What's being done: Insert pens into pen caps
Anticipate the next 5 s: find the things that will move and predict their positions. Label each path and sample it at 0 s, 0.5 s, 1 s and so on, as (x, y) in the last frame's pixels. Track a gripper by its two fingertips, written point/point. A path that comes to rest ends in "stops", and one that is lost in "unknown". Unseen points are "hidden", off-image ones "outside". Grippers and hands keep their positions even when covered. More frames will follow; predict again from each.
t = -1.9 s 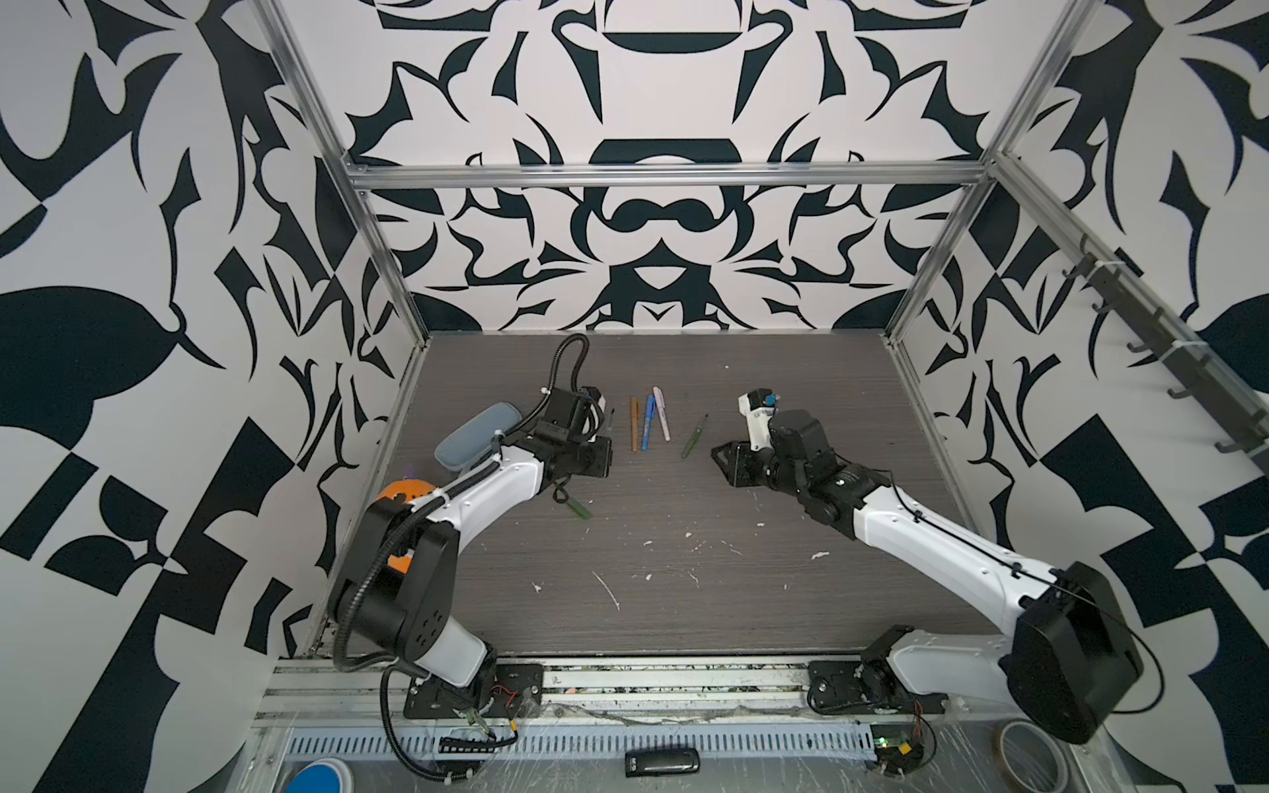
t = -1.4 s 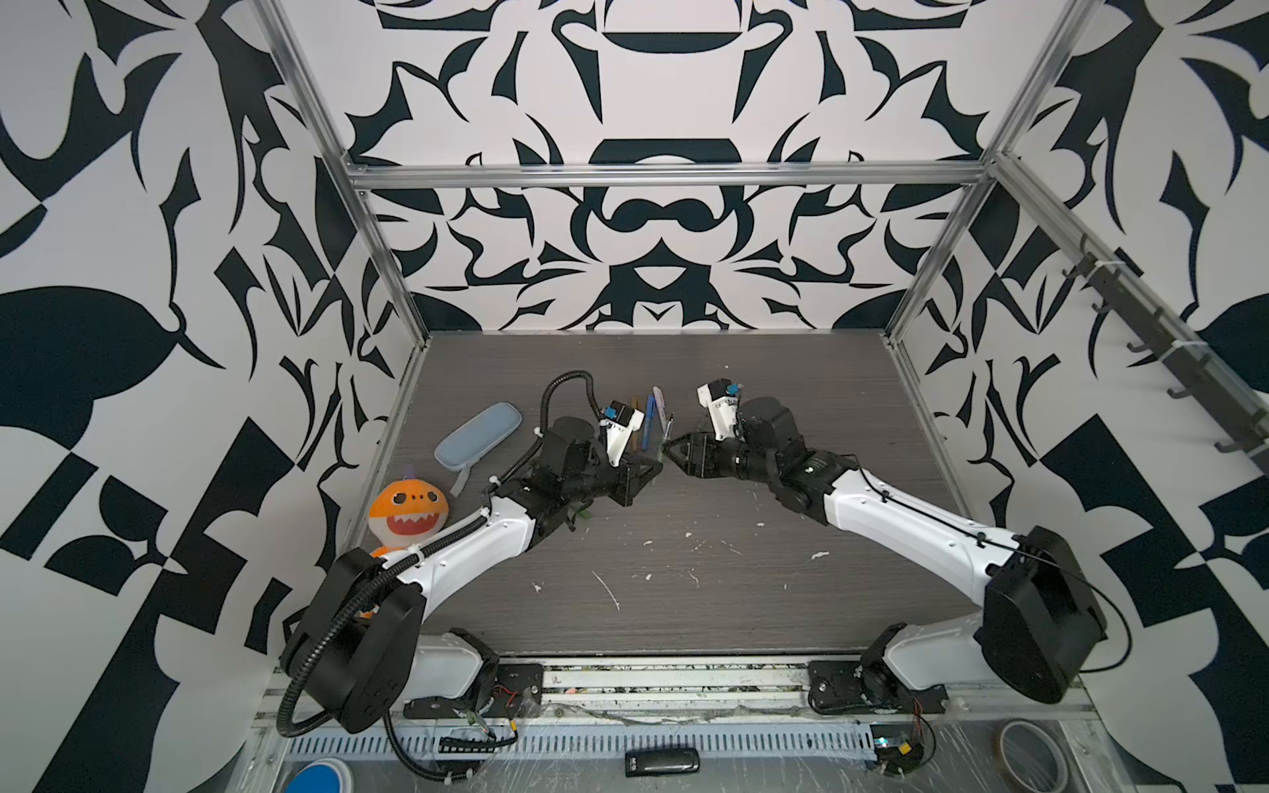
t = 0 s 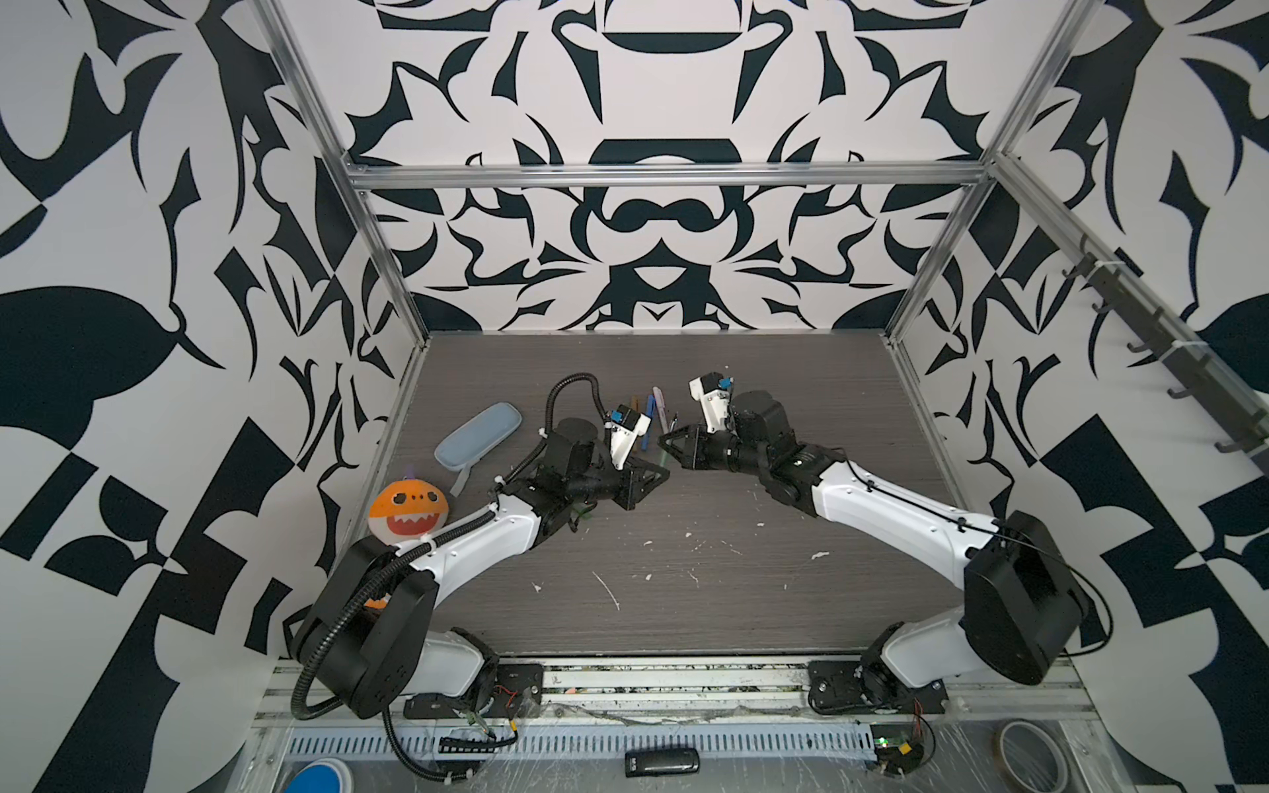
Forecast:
light green pen cap: hidden hidden (787, 470) (787, 470) (787, 470) (787, 470) (786, 471) (785, 471) (782, 465) (779, 459) (761, 449)
robot's right gripper: (660, 442)/(663, 442) (688, 428)/(700, 426) (775, 438)/(791, 443) (777, 456)/(793, 459) (777, 473)/(792, 476) (778, 476)/(792, 480) (780, 460)/(789, 462) (780, 467)/(789, 469) (781, 466)/(788, 467) (779, 463)/(784, 464) (759, 443)/(764, 445)

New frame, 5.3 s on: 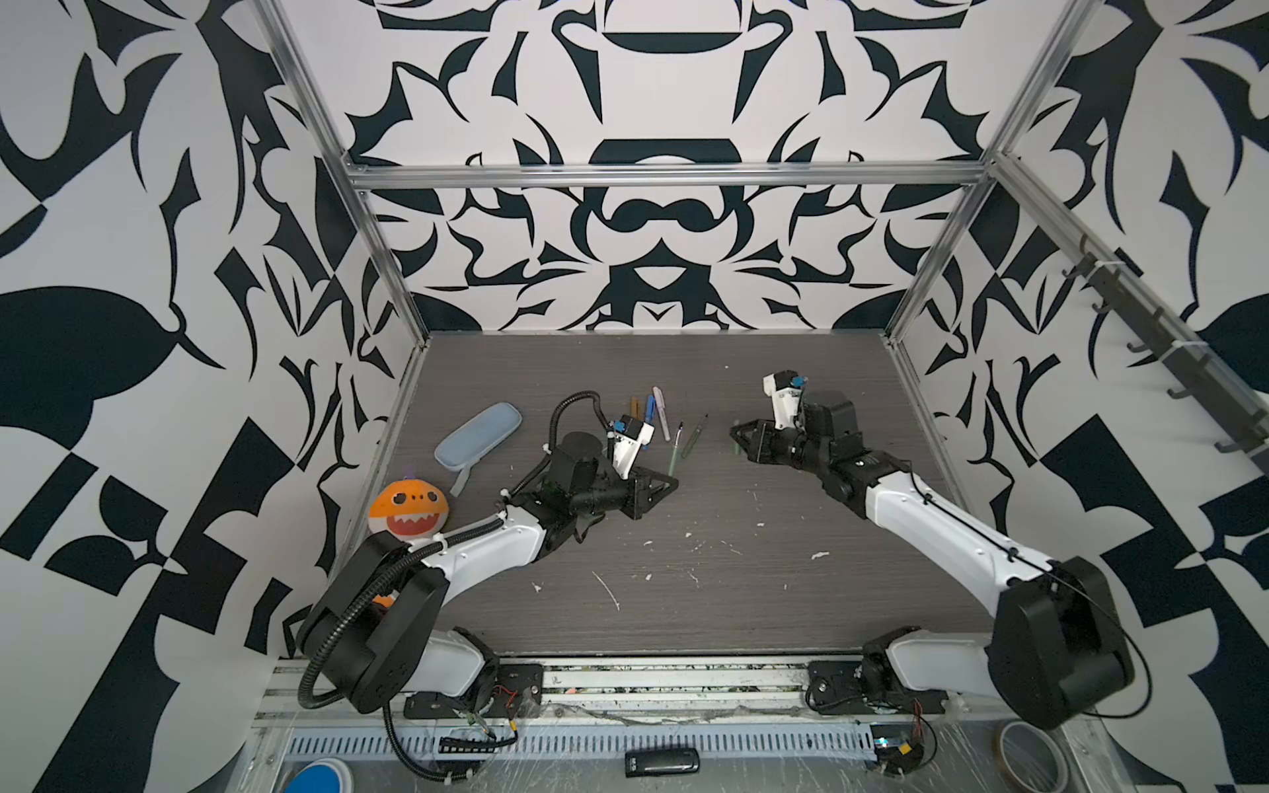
light green pen cap: (738, 438) (708, 414) (710, 403) (707, 408) (702, 414) (700, 416) (700, 416) (698, 417) (696, 422) (697, 409) (694, 406)
robot's left gripper: (674, 481)/(677, 483) (688, 492)/(691, 494) (691, 491)/(694, 493) (691, 490)/(694, 493) (690, 488)/(693, 491) (689, 485)/(693, 487) (688, 486)/(691, 488) (687, 485)/(690, 487) (687, 480)/(690, 482) (694, 468)/(697, 470) (684, 456)/(687, 458)
robot's right gripper: (732, 431)/(736, 431) (707, 410)/(711, 410) (706, 399)/(709, 399) (703, 406)/(707, 406) (696, 412)/(700, 412) (696, 412)/(699, 412) (696, 413)/(699, 414) (693, 417)/(696, 417) (692, 420)/(694, 420) (697, 419)/(701, 419) (704, 435)/(714, 434)

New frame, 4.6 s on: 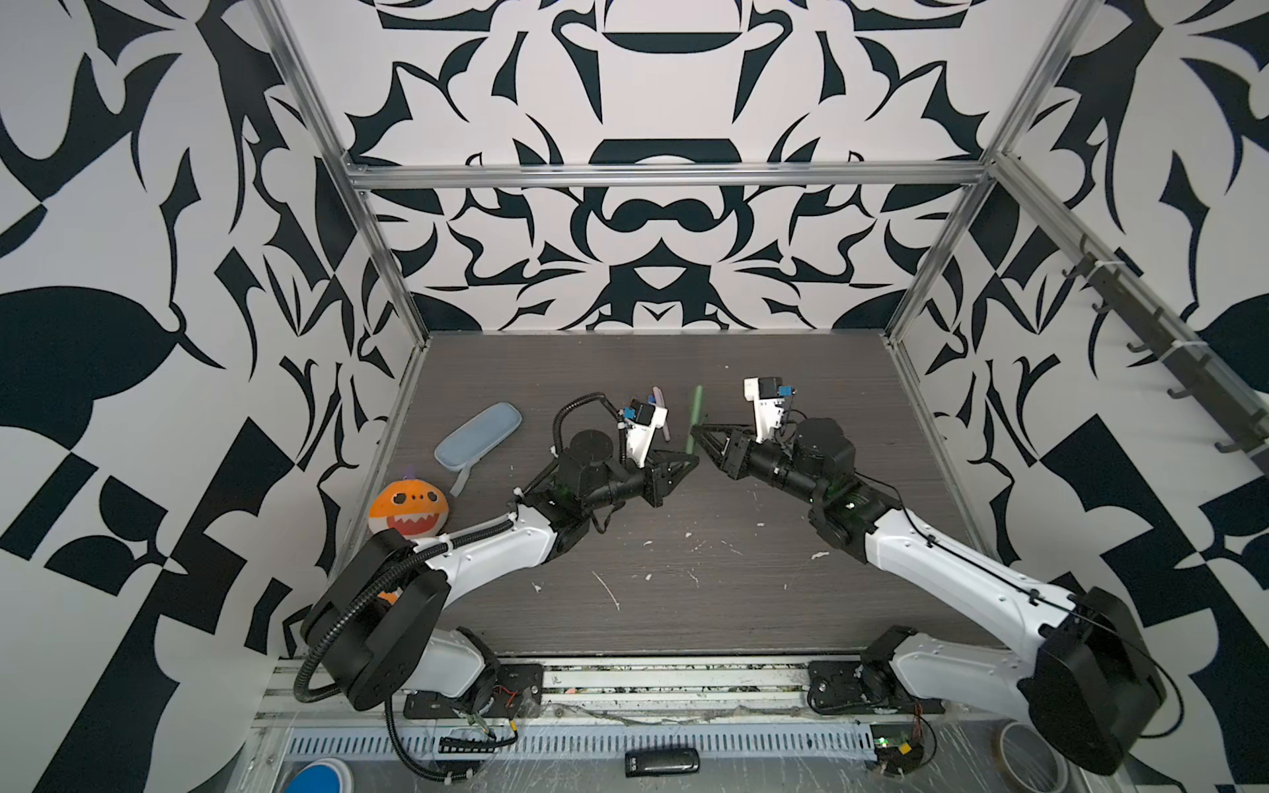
light green pen cap: (698, 402) (691, 404) (682, 400) (680, 402) (683, 402) (686, 402) (687, 403) (687, 404) (683, 404) (675, 406) (669, 403)
robot's left gripper: (694, 457)/(697, 459) (677, 454)/(681, 457) (671, 446)/(675, 449) (671, 448)/(675, 451) (670, 447)/(674, 450) (674, 442)/(678, 444) (675, 448)/(679, 450) (675, 445)/(680, 447) (675, 444)/(679, 446) (669, 447)/(673, 448) (674, 435)/(677, 438)
robot's right gripper: (695, 429)/(703, 428) (707, 414)/(717, 413) (680, 385)/(692, 386) (675, 390)/(684, 391) (675, 391)/(679, 391) (680, 391)/(684, 390) (683, 402)/(687, 401) (684, 403)/(688, 402) (680, 404)/(684, 404) (671, 409)/(675, 409) (667, 387)/(672, 386)

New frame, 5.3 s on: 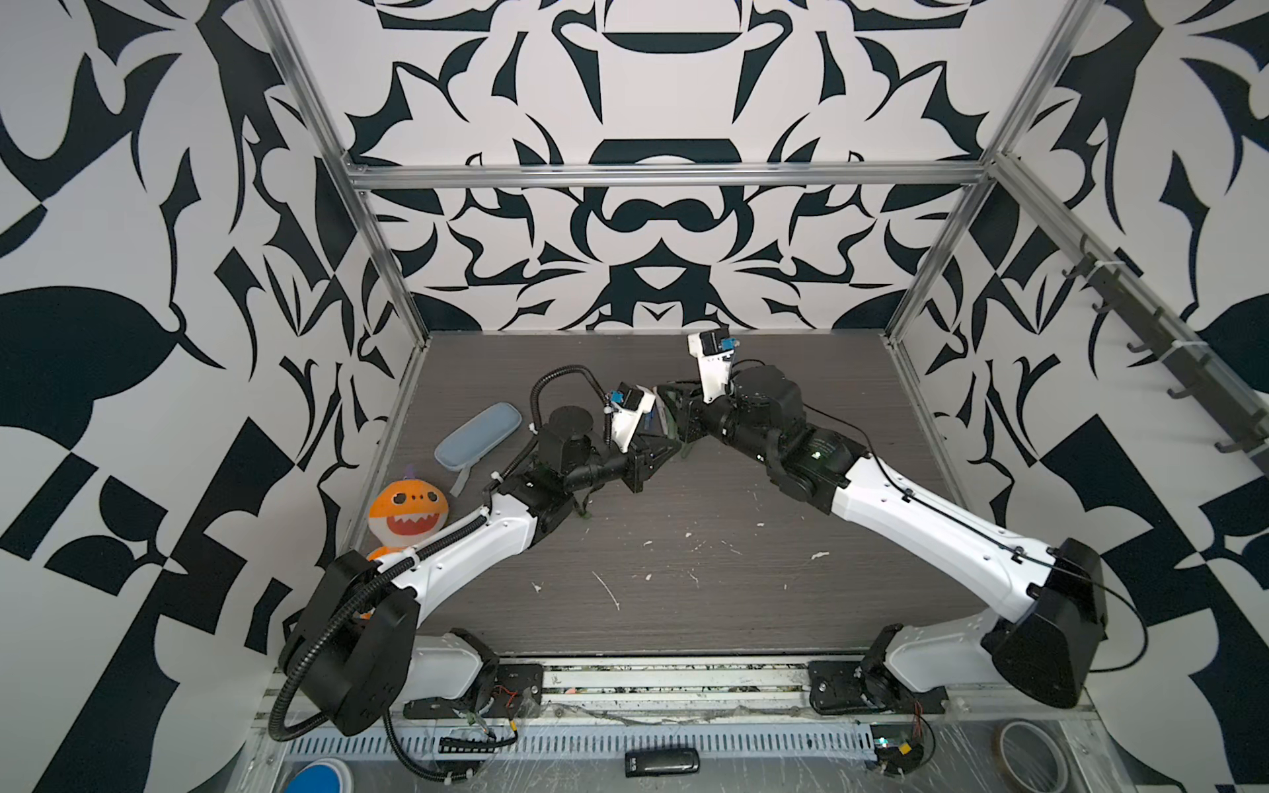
light green pen: (672, 424) (666, 422) (662, 422) (623, 425) stops
light green pen cap: (664, 400) (660, 395) (658, 397) hidden hidden hidden hidden hidden hidden hidden (615, 408)
robot's left gripper: (674, 438)/(678, 441) (673, 433)/(676, 435) (667, 438)/(671, 440) (626, 441)/(630, 441) (611, 451)/(616, 451) (613, 442)/(618, 442) (614, 440)/(618, 439) (614, 439)/(620, 439) (613, 442)/(621, 441) (584, 420)/(600, 418) (516, 481)/(545, 465)
robot's right gripper: (657, 390)/(664, 387) (664, 399)/(678, 391) (706, 418)/(721, 411) (722, 439)/(735, 437) (722, 450)/(734, 449) (722, 456)/(733, 455) (722, 458)/(733, 457) (721, 460)/(732, 459) (720, 461)/(730, 460) (690, 475)/(701, 471) (590, 531)/(602, 518)

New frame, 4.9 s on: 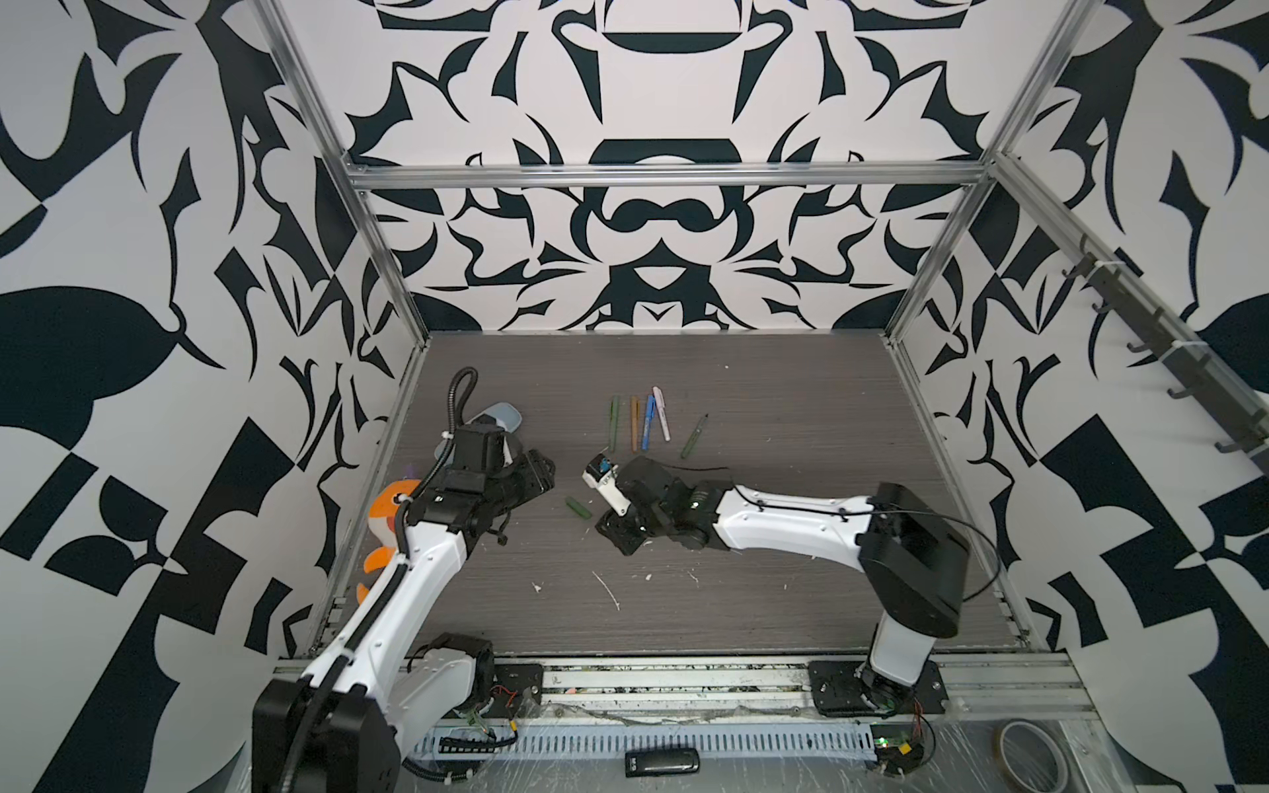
dark green pen: (694, 436) (694, 436) (694, 436) (694, 436) (694, 436) (694, 436) (694, 436) hidden hidden hidden (707, 466)
dark green pen cap: (577, 508) hidden hidden hidden hidden hidden hidden hidden (736, 494) stops
robot's left gripper: (525, 480)/(553, 466) (508, 480)/(538, 463) (510, 481)/(540, 464) (515, 479)/(544, 463) (556, 470)/(578, 460) (624, 449)/(650, 447) (673, 444)/(696, 447) (684, 439)/(700, 445) (691, 448)/(694, 450) (682, 467)/(685, 468) (694, 493)/(697, 494)
robot's right gripper: (600, 526)/(612, 513) (573, 522)/(584, 511) (570, 514)/(575, 508) (586, 507)/(591, 503) (696, 497)/(702, 495) (729, 497)/(741, 495) (738, 476)/(753, 474) (750, 471)/(764, 470) (755, 471)/(768, 470) (752, 470)/(770, 472) (721, 459)/(736, 464)

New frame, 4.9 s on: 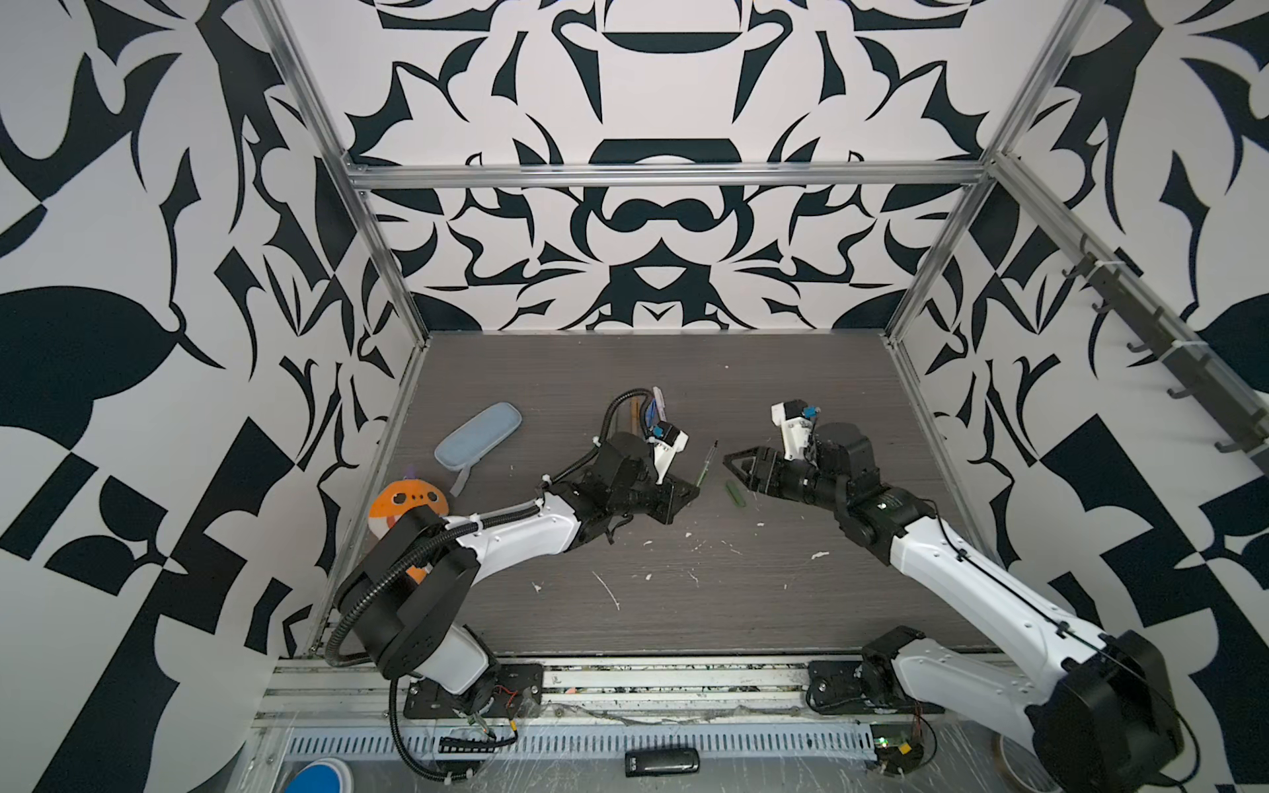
dark green pen: (704, 468) (713, 464) (710, 468) (694, 471) (658, 470) (638, 480) stops
robot's left gripper: (694, 488)/(697, 490) (703, 485)/(706, 487) (701, 488)/(710, 495) (704, 492)/(707, 494) (659, 492)/(663, 494) (639, 499)/(643, 501) stops
robot's right gripper: (726, 459)/(742, 464) (708, 464)/(717, 467) (702, 468)/(705, 468) (695, 475)/(699, 475) (724, 470)/(739, 469) (733, 510)/(752, 507) (738, 499)/(756, 497) (733, 505)/(751, 501) (740, 501)/(758, 498) (738, 476)/(754, 474) (753, 486)/(770, 485)

